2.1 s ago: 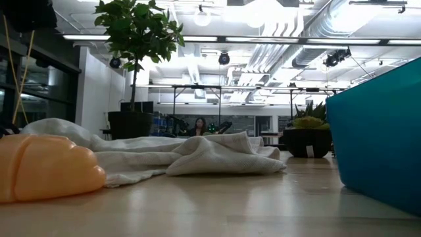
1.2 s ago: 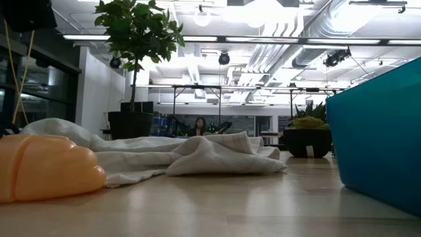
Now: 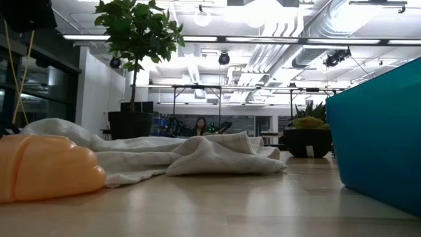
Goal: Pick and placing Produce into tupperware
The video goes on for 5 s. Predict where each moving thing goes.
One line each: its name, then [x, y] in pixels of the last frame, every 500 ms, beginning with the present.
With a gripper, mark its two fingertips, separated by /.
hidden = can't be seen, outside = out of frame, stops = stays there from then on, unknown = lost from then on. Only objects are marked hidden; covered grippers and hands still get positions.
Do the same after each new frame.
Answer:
robot's right gripper: outside outside outside outside outside [416, 108]/outside [393, 110]/outside [394, 110]/outside [394, 110]/outside [386, 108]/outside [386, 108]/outside

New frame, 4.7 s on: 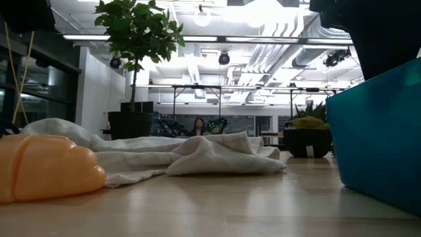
robot's right gripper: [386, 108]/outside [386, 108]/outside [386, 108]/outside [382, 105]/outside [378, 65]/outside [398, 8]/outside outside outside outside [229, 13]/[243, 28] [222, 40]/[232, 50]

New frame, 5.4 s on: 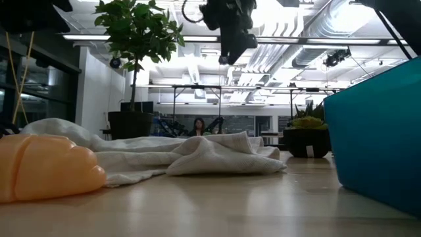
robot's left gripper: [69, 17]/outside [80, 17]/outside [89, 16]/outside [90, 16]/outside [89, 17]/[96, 0] [88, 19]/[95, 2] [88, 19]/[94, 2] [85, 19]/[92, 2] stops
robot's right gripper: [225, 55]/[231, 63] [233, 68]/[238, 74] [235, 74]/[239, 79] [224, 93]/[228, 98] [209, 103]/[217, 109] [205, 116]/[213, 121] [202, 121]/[211, 127] [199, 122]/[207, 128] [197, 133]/[205, 138] stops

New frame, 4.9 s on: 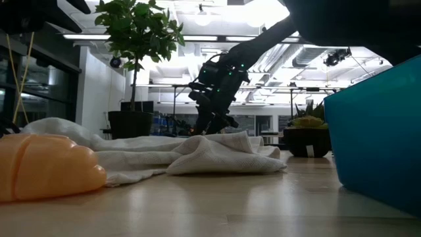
robot's left gripper: [82, 20]/[90, 2] [82, 20]/[90, 2] [81, 21]/[89, 4] [81, 21]/[89, 4] [85, 21]/[92, 5] [103, 36]/[111, 22] [121, 46]/[128, 34] [137, 74]/[146, 66] [152, 92]/[163, 87] [163, 92]/[173, 89] [173, 94]/[183, 91]
robot's right gripper: [197, 134]/[205, 138] [198, 134]/[205, 138] [207, 131]/[212, 134] [212, 128]/[214, 130] [213, 128]/[214, 130] [211, 128]/[211, 129] [210, 128]/[211, 129] [210, 128]/[211, 129] [214, 128]/[216, 131] [211, 106]/[213, 110] [221, 68]/[223, 73]

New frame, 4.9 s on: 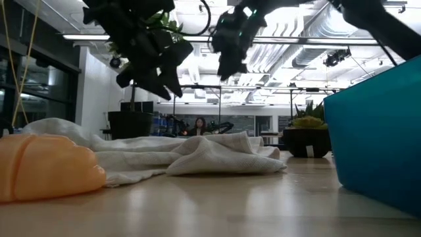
robot's left gripper: [170, 94]/[180, 91] [178, 107]/[189, 104] [189, 100]/[199, 97] [201, 112]/[209, 109] [215, 116]/[223, 113] [211, 118]/[218, 118] [200, 123]/[208, 123] [196, 126]/[203, 124] [204, 120]/[212, 118] [211, 120]/[219, 118] [209, 123]/[217, 121]
robot's right gripper: [219, 78]/[221, 83] [232, 31]/[233, 37] [249, 7]/[249, 14] outside/[256, 4] outside/[260, 6] outside/[262, 7] [264, 2]/[263, 9] stops

